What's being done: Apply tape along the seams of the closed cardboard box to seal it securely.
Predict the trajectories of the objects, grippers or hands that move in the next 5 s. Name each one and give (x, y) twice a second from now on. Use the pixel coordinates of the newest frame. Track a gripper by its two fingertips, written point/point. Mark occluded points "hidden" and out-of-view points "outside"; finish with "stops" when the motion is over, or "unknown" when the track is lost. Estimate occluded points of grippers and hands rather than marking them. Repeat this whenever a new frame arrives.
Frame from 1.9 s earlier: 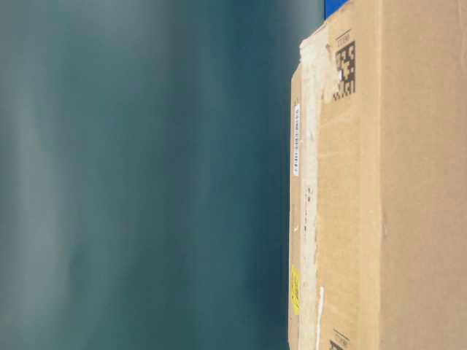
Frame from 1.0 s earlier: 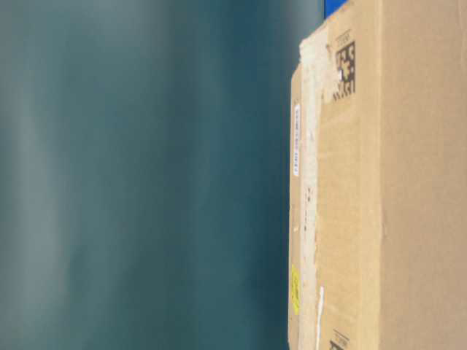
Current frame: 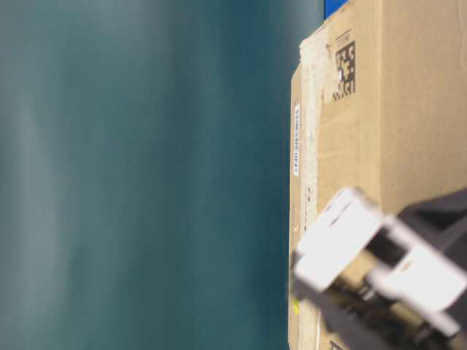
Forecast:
brown tape strip: hidden hidden hidden (390, 127) (253, 152) (261, 162) (305, 187) (305, 197) (304, 201) (304, 203) (305, 205)
left gripper: (466, 179)/(466, 190) (466, 157)/(466, 171) (424, 158)/(430, 181) (318, 179)/(330, 208) (198, 188)/(211, 196) (216, 186)/(225, 193) (277, 221)/(285, 229) (296, 236)/(302, 250) (304, 243)/(309, 258) (306, 245)/(311, 260) (309, 247)/(313, 263)
right gripper: outside outside outside outside outside outside outside outside (138, 121)/(150, 117) (184, 154)/(197, 151) (254, 182)/(270, 181)

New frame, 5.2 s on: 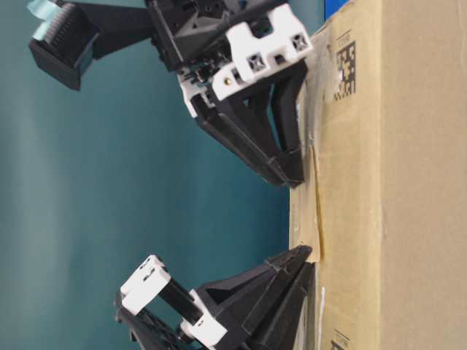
brown tape strip: (306, 205) (310, 206) (311, 209) (311, 212) (311, 215) (312, 215) (314, 217) (311, 217) stops
left gripper: (309, 247)/(314, 263) (312, 249)/(315, 265) (308, 248)/(312, 265) (291, 229)/(314, 268) (277, 215)/(315, 272) (278, 219)/(316, 275) (273, 237)/(306, 283) (228, 242)/(246, 266) (198, 242)/(205, 248) (244, 224)/(252, 230) (265, 242)/(272, 247)
right gripper: (281, 184)/(299, 184) (298, 187)/(313, 186) (302, 186)/(316, 184) (303, 184)/(317, 183) (304, 183)/(318, 181) (305, 182)/(319, 181) (296, 182)/(309, 181) (237, 185)/(247, 183) (197, 193)/(205, 190) (239, 219)/(247, 216) (256, 199)/(264, 196)

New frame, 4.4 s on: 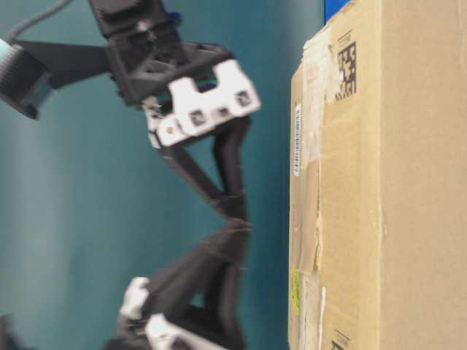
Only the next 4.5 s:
brown tape strip: (309, 217) (309, 217) (310, 217) (311, 217) (308, 217) (316, 217) (324, 217) (327, 217) (323, 217) (319, 218)
left gripper: (241, 221)/(249, 227) (261, 239)/(269, 244) (281, 257)/(289, 262) (302, 275)/(309, 280) (283, 203)/(291, 208) (314, 216)/(322, 223) (322, 232)/(330, 238) (325, 257)/(335, 262) (324, 299)/(334, 304) outside
right gripper: (236, 222)/(244, 219) (254, 202)/(262, 200) (271, 182)/(279, 180) (288, 161)/(296, 160) (245, 212)/(252, 209) (304, 233)/(312, 230) (316, 237)/(324, 234) (325, 209)/(334, 206) (325, 168)/(334, 164) (222, 83)/(230, 79)

